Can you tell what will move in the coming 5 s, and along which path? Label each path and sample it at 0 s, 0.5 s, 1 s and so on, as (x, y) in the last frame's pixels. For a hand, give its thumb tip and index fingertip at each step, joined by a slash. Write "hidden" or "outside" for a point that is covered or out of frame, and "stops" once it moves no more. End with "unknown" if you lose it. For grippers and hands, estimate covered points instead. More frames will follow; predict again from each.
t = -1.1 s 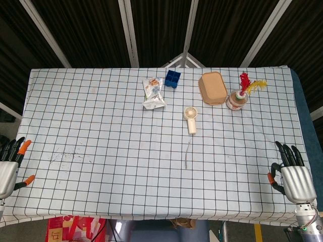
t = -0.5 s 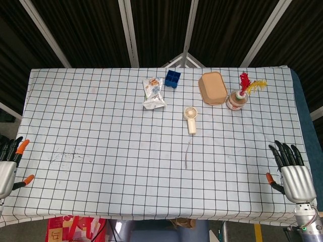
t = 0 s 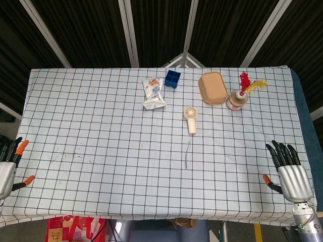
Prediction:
right robot hand: (264, 175)/(266, 145) (248, 160)/(243, 137) (212, 145)/(205, 126) (199, 139)/(193, 122) (198, 137)/(193, 120) (197, 137)/(192, 120) (196, 137)/(192, 119) (196, 137)/(192, 120) (197, 138)/(193, 120) (198, 127)/(193, 109) (216, 141)/(209, 119)

